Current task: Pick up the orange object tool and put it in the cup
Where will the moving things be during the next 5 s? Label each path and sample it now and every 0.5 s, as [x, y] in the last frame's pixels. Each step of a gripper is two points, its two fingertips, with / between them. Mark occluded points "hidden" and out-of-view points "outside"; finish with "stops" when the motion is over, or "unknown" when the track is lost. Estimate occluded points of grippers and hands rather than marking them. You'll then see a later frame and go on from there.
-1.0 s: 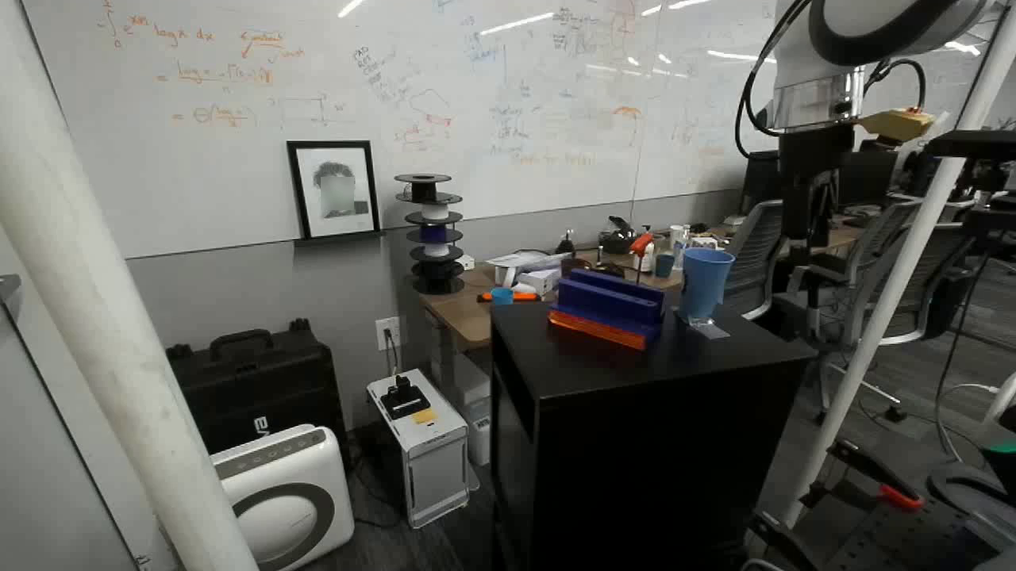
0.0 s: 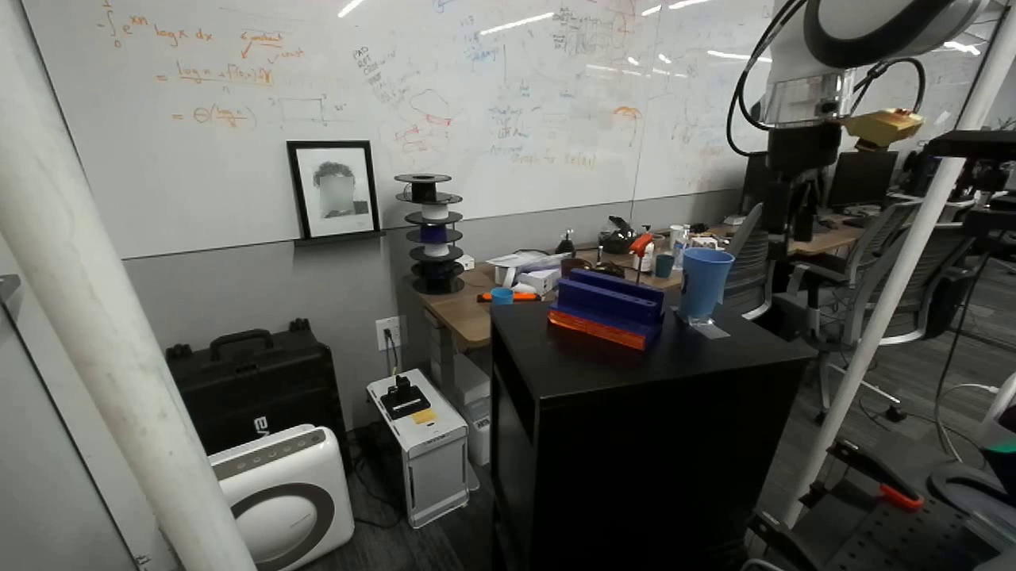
orange T-handle hex key: [638, 265] [638, 265] [638, 265] [638, 265] [638, 265] [637, 265] [634, 265] [636, 255] [642, 233] [661, 213] [683, 193]
gripper: [802, 244]/[779, 261] [726, 210]/[687, 220] [675, 207]/[630, 205] [663, 227]/[617, 221] [660, 241]/[615, 234] [644, 253]/[626, 250] [638, 253]/[627, 251] [640, 238]/[630, 237] [649, 220]/[638, 218] [655, 208]/[644, 206] [684, 176]/[672, 174]

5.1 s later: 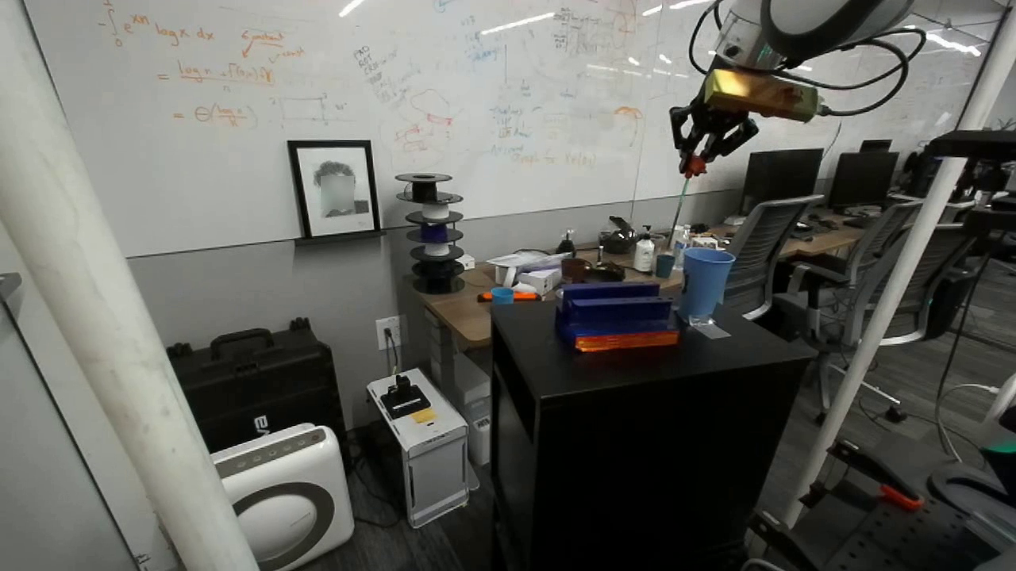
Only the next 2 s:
orange T-handle hex key: [686, 190] [724, 195] [727, 222] [705, 272] [697, 273]
gripper: [691, 175]/[679, 173] [732, 181]/[719, 180] [734, 204]/[723, 203] [737, 222]/[704, 219] [729, 202]/[683, 197]

